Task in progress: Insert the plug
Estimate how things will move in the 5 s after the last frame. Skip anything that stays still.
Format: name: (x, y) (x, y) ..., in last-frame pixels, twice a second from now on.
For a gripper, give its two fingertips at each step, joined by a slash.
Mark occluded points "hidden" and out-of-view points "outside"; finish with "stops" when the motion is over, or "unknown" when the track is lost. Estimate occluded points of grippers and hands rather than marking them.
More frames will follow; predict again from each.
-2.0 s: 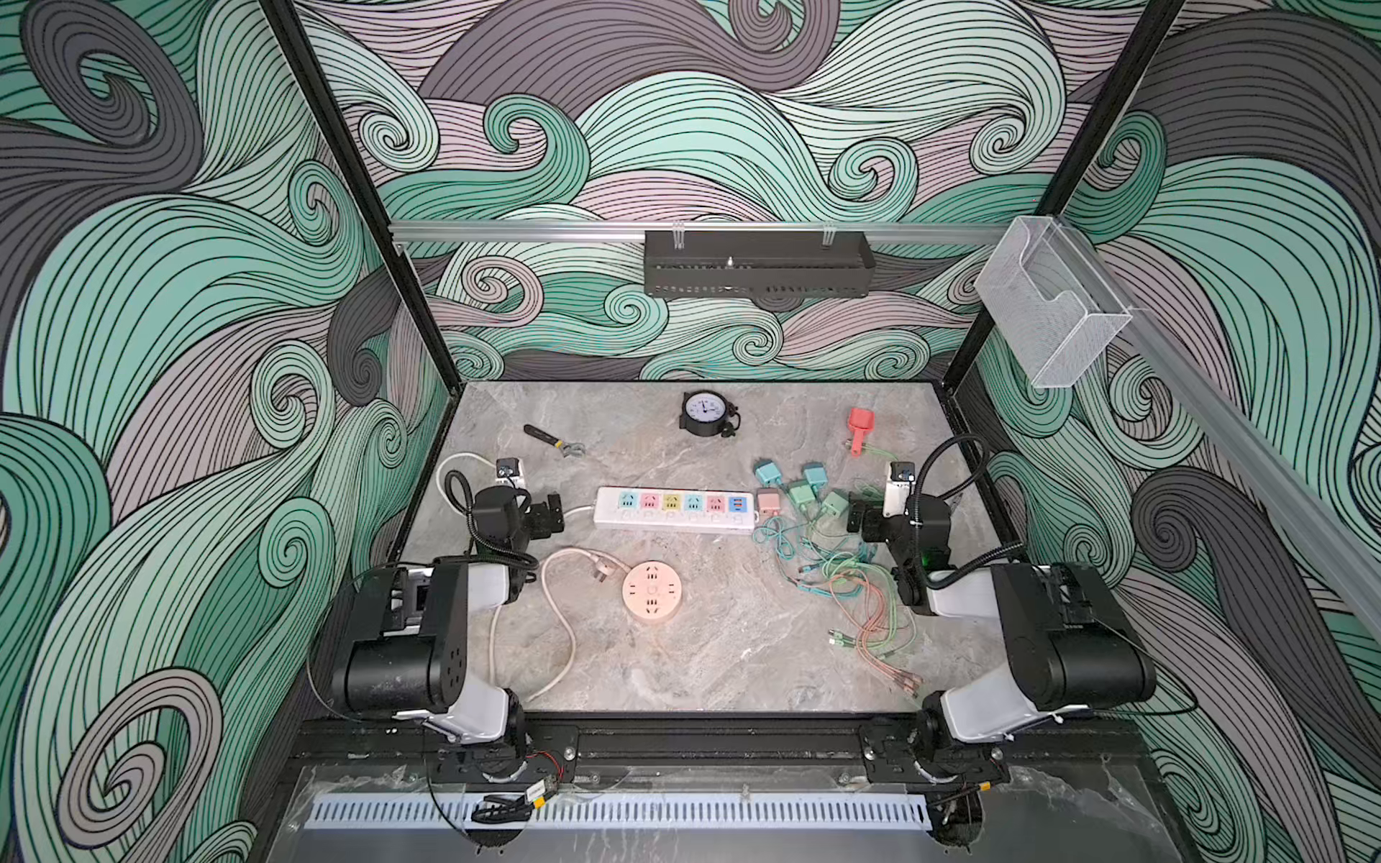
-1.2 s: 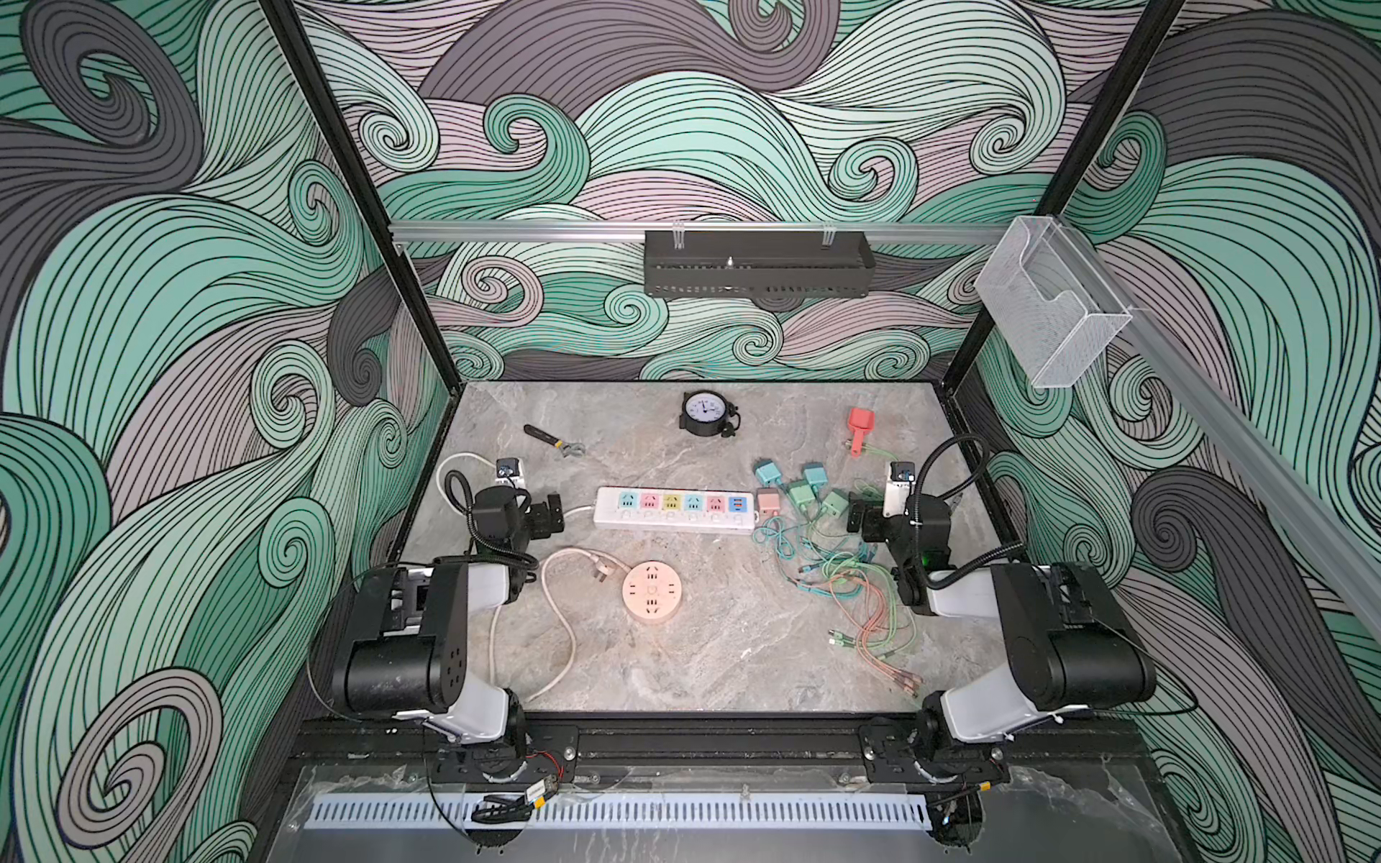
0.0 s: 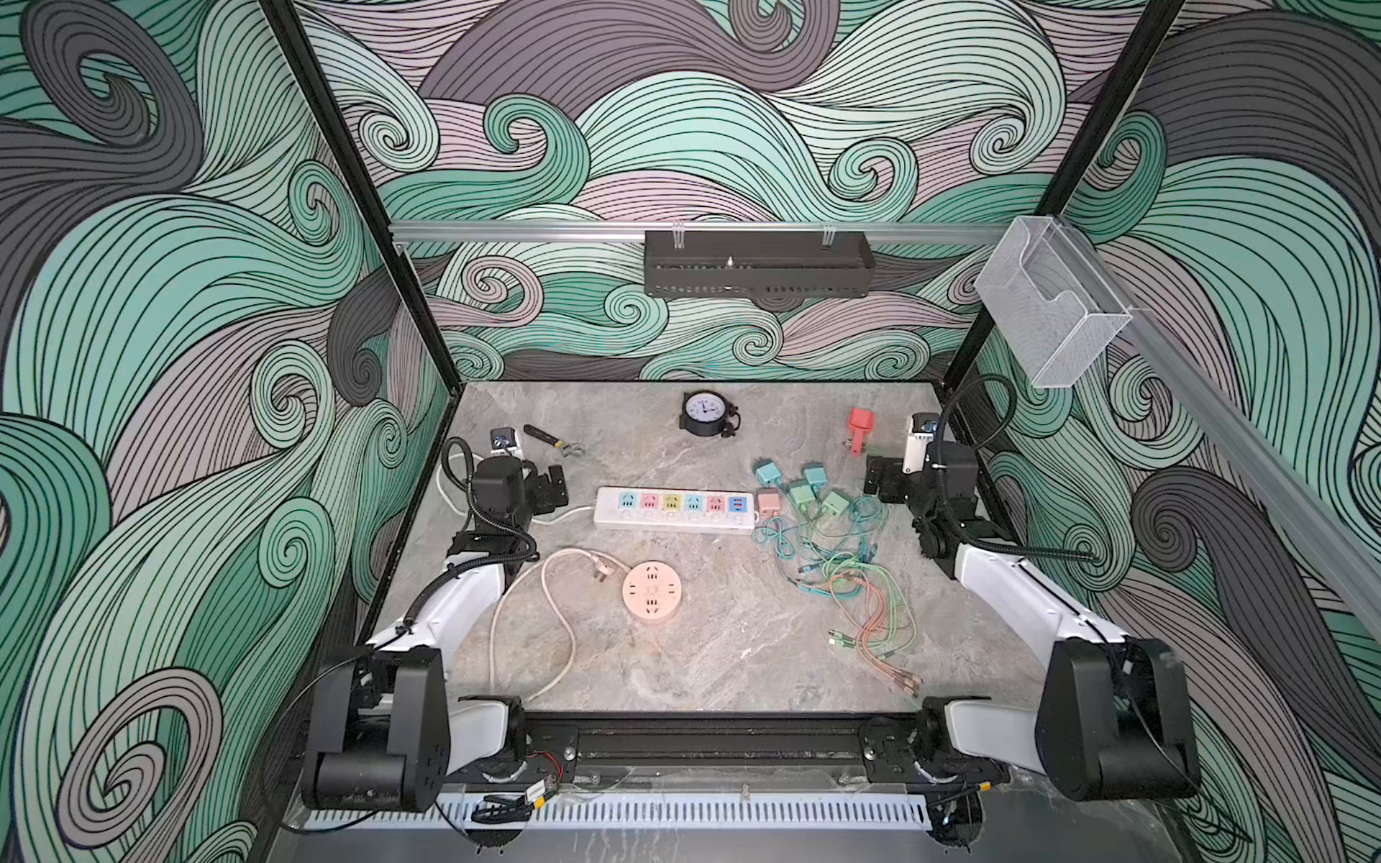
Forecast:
green charger plug: (833, 503) (833, 503) (833, 503) (833, 503) (833, 503) (833, 503) (833, 503) (833, 503) (837, 480) (836, 444) (799, 440)
robot's left gripper: (500, 475)/(553, 466) (532, 454)/(585, 448) (542, 474)/(595, 472) (544, 479)/(597, 479) (546, 482)/(599, 483) (549, 484)/(601, 486) (549, 485)/(601, 487) (550, 486)/(601, 489) (562, 489)/(611, 490) (583, 482)/(626, 481) (613, 467)/(643, 460)
robot's right gripper: (869, 458)/(923, 460) (863, 463)/(909, 464) (836, 489)/(873, 492) (823, 495)/(855, 502) (822, 493)/(849, 501) (826, 493)/(851, 504) (825, 498)/(848, 510) (827, 499)/(847, 508) (829, 473)/(850, 478) (833, 436)/(855, 437) (786, 439)/(804, 430)

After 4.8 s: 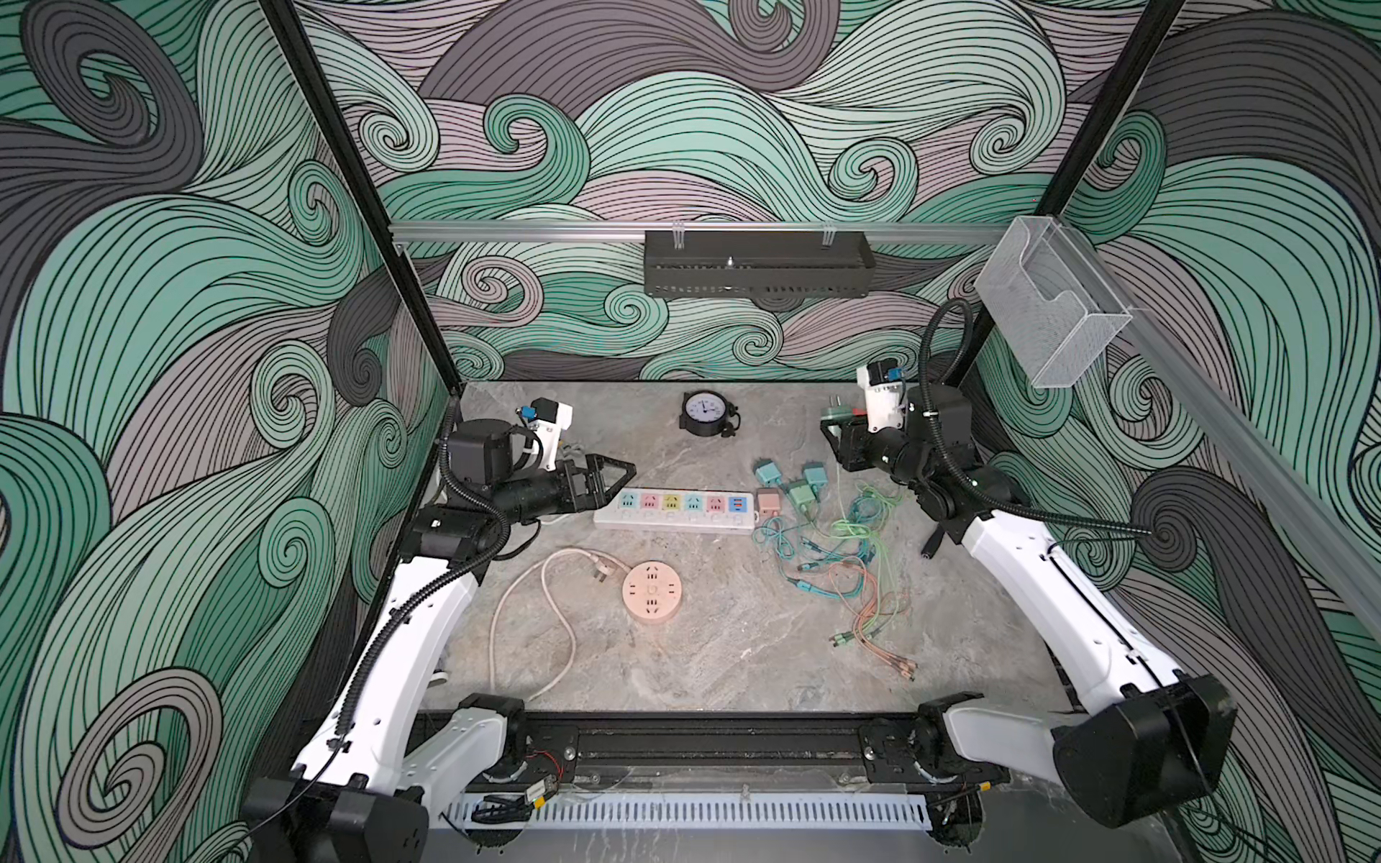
green charger plug: (833, 423) (760, 460) (723, 492) (705, 507) (705, 508) (706, 506) (708, 505) (711, 480) (710, 459) stops
robot's left gripper: (599, 474)/(635, 469) (627, 469)/(652, 461) (665, 485)/(684, 480) (682, 496)/(698, 492) (692, 502)/(704, 499) (695, 506)/(700, 505) (696, 501)/(701, 500) (701, 474)/(706, 474) (700, 457)/(704, 458) stops
robot's right gripper: (822, 424)/(844, 421) (749, 472)/(762, 456) (710, 510)/(719, 488) (698, 524)/(705, 500) (693, 523)/(701, 499) (694, 520)/(702, 497) (714, 531)/(737, 490) (724, 533)/(742, 515) (720, 485)/(727, 480) (721, 472)/(721, 467) (717, 463)/(715, 458)

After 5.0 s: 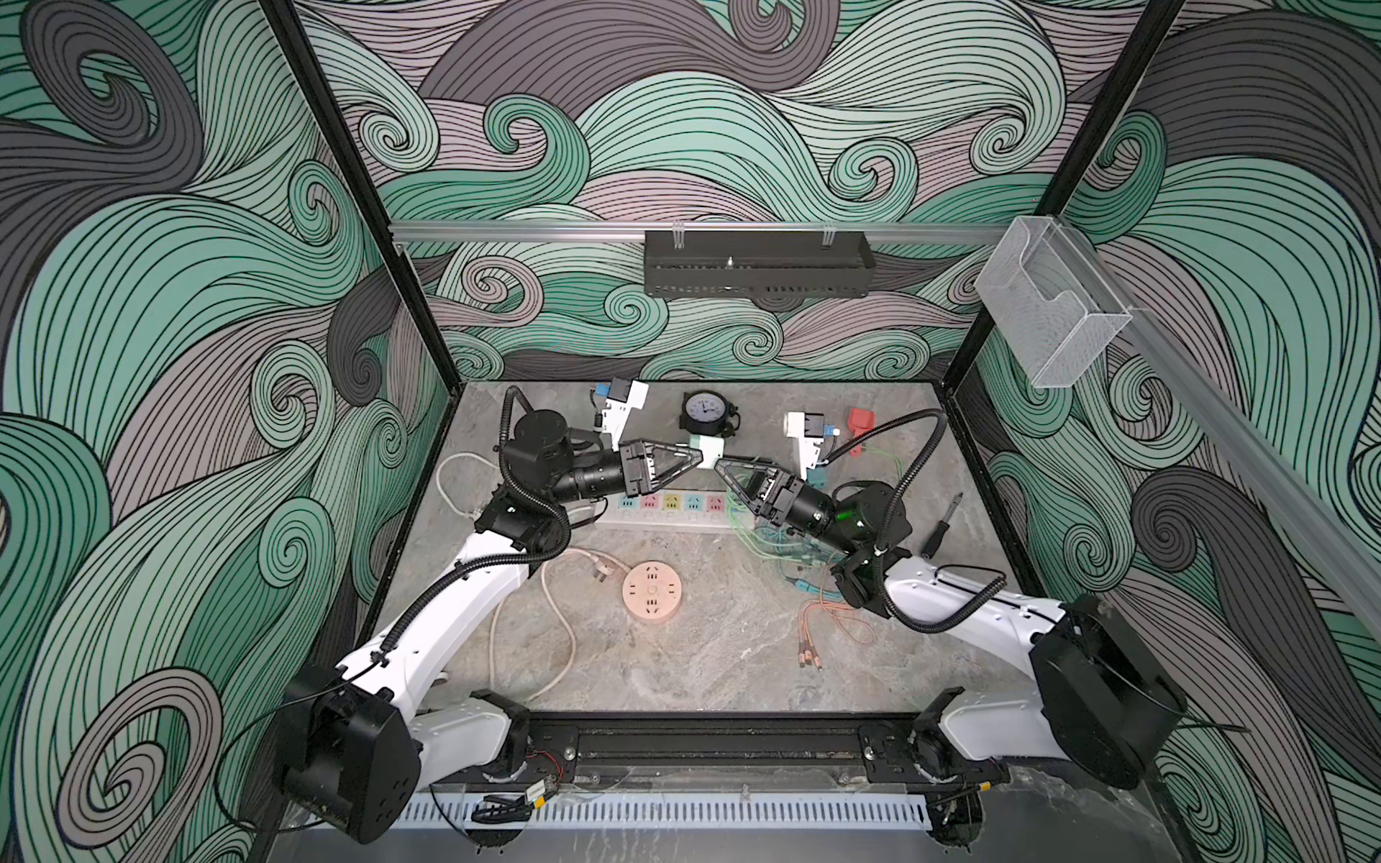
green charger plug: (706, 451) (707, 451) (708, 451) (703, 462) (714, 433) (717, 409) (689, 409) (668, 437) (647, 465) (638, 480) (633, 491)
robot's left gripper: (697, 455)/(700, 456) (699, 456)/(701, 457) (699, 456)/(701, 458) (696, 465)/(704, 469) (671, 475)/(685, 480) (606, 490)/(630, 482) (578, 504)/(605, 489) (576, 528)/(598, 515) (580, 525)/(597, 515) (585, 518)/(600, 509) (587, 516)/(598, 509)
robot's right gripper: (717, 463)/(715, 458) (715, 456)/(712, 453) (711, 457)/(709, 455) (708, 465)/(708, 462) (723, 446)/(726, 443) (721, 410)/(728, 406) (689, 402)/(696, 398) (659, 438)/(665, 431) (641, 473)/(646, 464) (642, 490)/(646, 480) (633, 497)/(636, 486)

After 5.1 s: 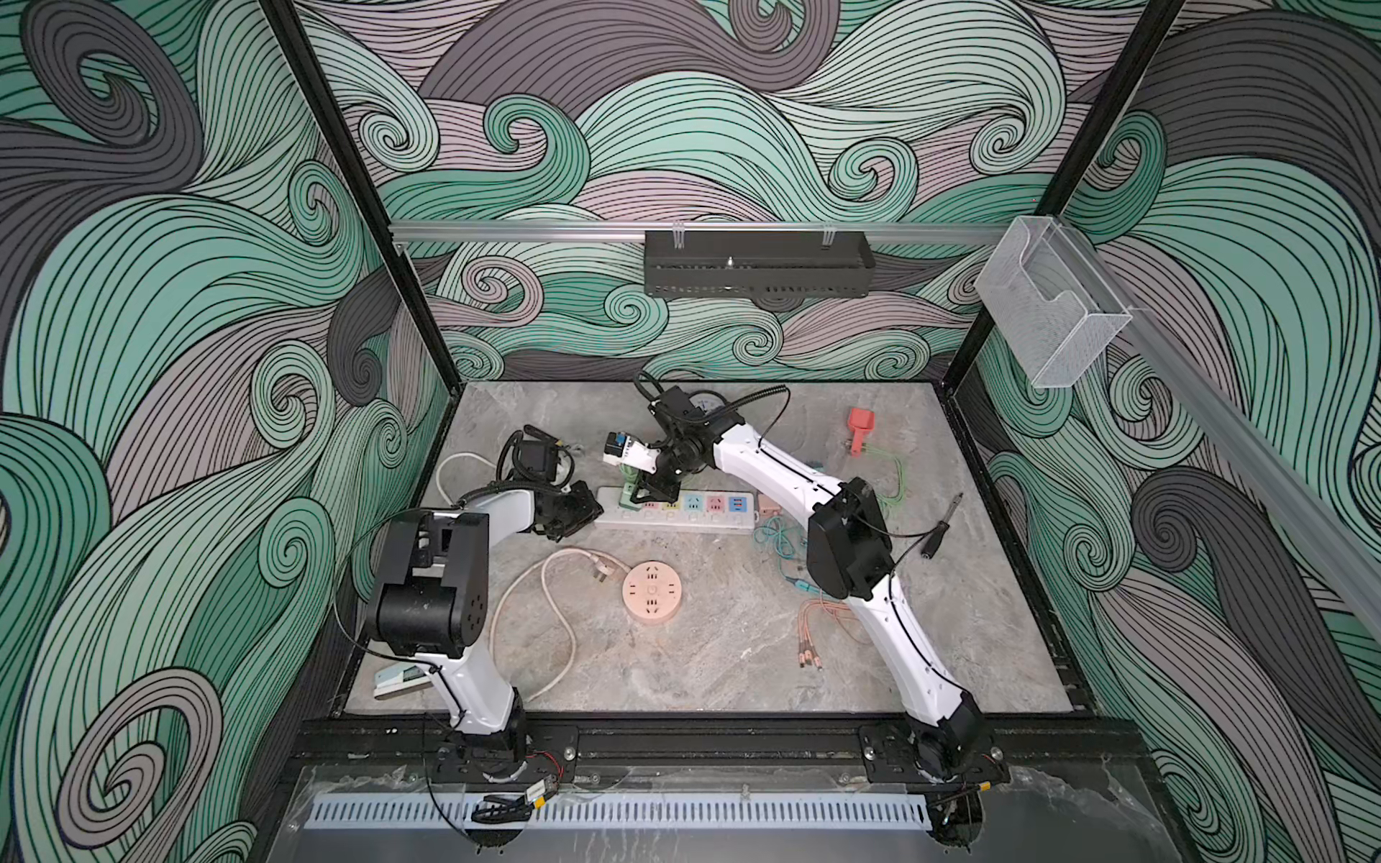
robot's right gripper: (634, 498)/(637, 488) (633, 494)/(635, 483) (631, 497)/(634, 485) (629, 497)/(630, 486) (630, 497)/(630, 485) (629, 500)/(630, 487) (629, 498)/(630, 486) (643, 505)/(651, 476) (661, 524)/(674, 483) (698, 544)/(718, 502) (771, 499)/(808, 478)

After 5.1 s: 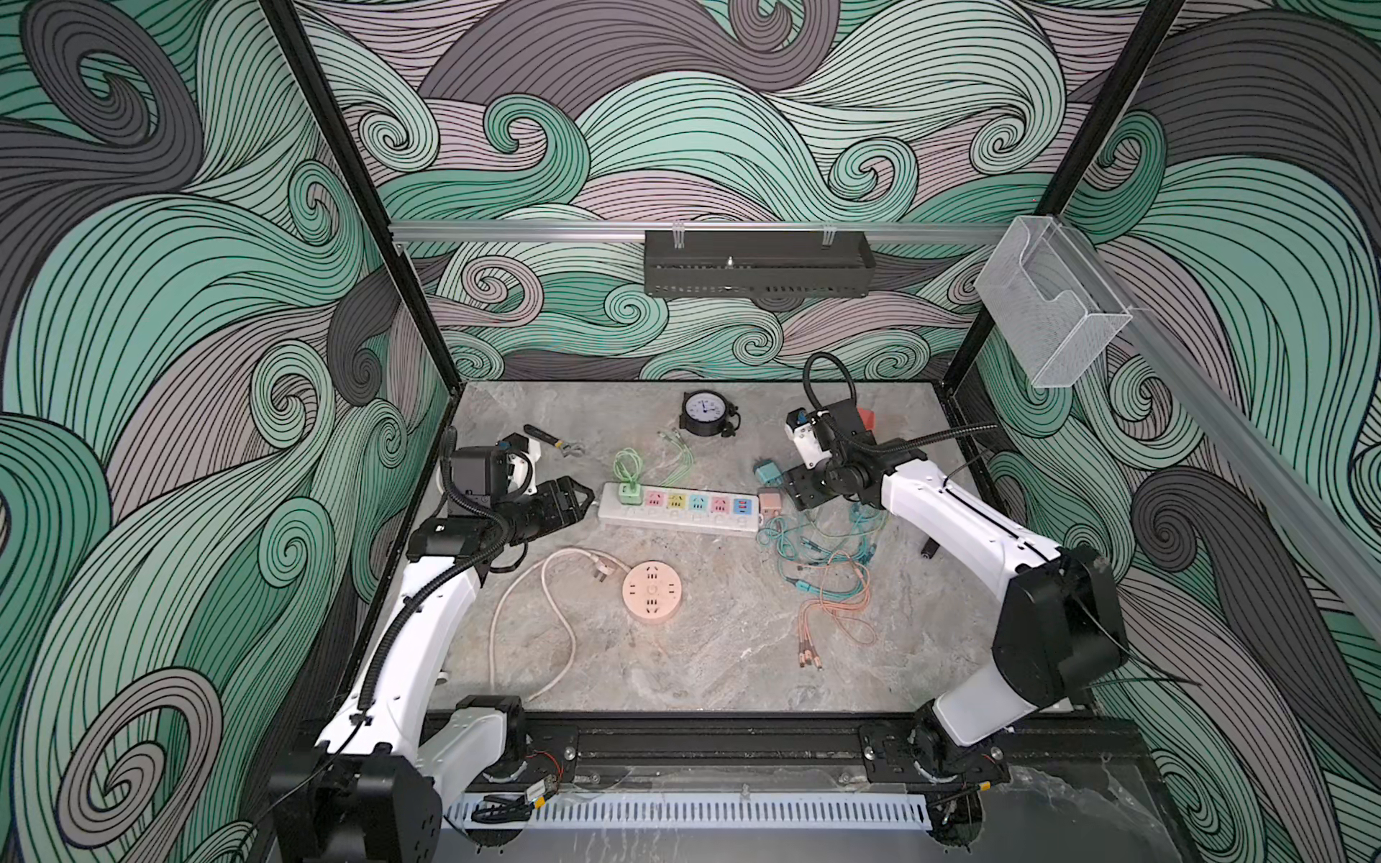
green charger plug: (803, 496) (803, 496) (803, 496) (803, 496) (803, 496) (803, 486) (784, 464) (723, 486) (693, 502) (687, 506) (682, 510)
robot's left gripper: (561, 507)/(592, 494) (565, 511)/(597, 502) (565, 514)/(597, 505) (564, 515)/(596, 507) (564, 514)/(596, 506) (569, 509)/(600, 502) (594, 495)/(618, 487) (628, 500)/(645, 494) (655, 503)/(672, 498) (665, 513)/(682, 509) (672, 511)/(683, 508)
robot's right gripper: (787, 489)/(822, 473) (795, 487)/(819, 477) (793, 495)/(817, 486) (792, 495)/(814, 488) (792, 495)/(813, 488) (797, 491)/(816, 485) (770, 457)/(789, 446) (709, 495)/(720, 476) (686, 518)/(694, 495) (679, 521)/(685, 496) (675, 529)/(680, 504)

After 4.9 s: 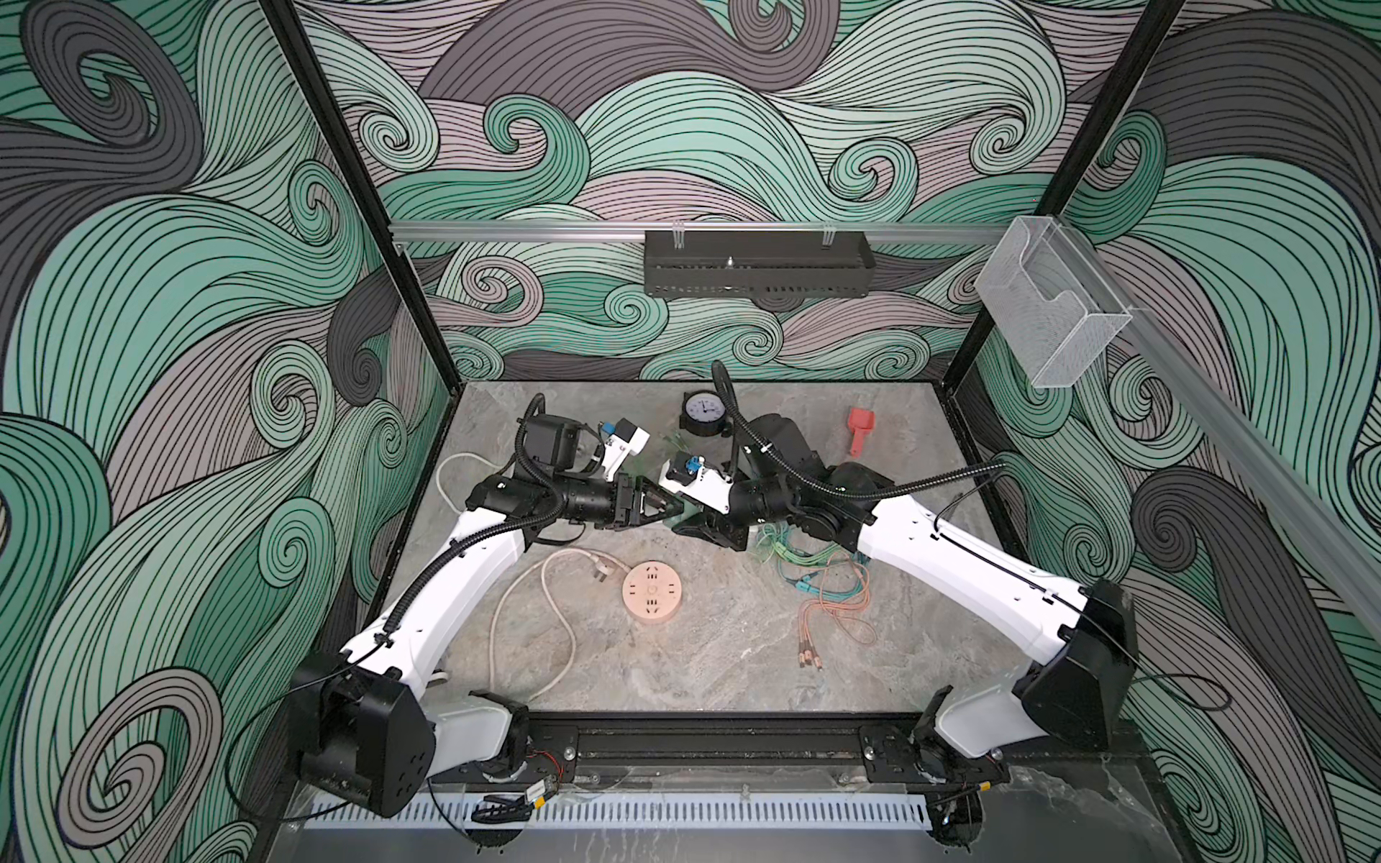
green charger plug: (682, 509) (685, 510) (692, 508) (697, 494) (706, 466) (703, 457) (701, 460) (705, 455) (724, 426) (742, 372) (725, 352)
robot's left gripper: (670, 510)/(683, 507) (676, 514)/(683, 512) (679, 510)/(685, 508) (685, 491)/(690, 489) (693, 465)/(697, 463) (692, 459)/(695, 458) (690, 461)/(693, 461) (690, 463)/(694, 463) (652, 470)/(665, 467) (598, 495)/(620, 485) (574, 513)/(602, 498)
robot's right gripper: (675, 528)/(681, 503) (677, 529)/(682, 503) (680, 534)/(693, 493) (726, 524)/(751, 491) (714, 510)/(729, 497) (705, 480)/(711, 473) (703, 464)/(704, 460) (706, 466)/(708, 463) (726, 430)/(732, 425) (752, 372)/(761, 364) (716, 356)/(724, 349)

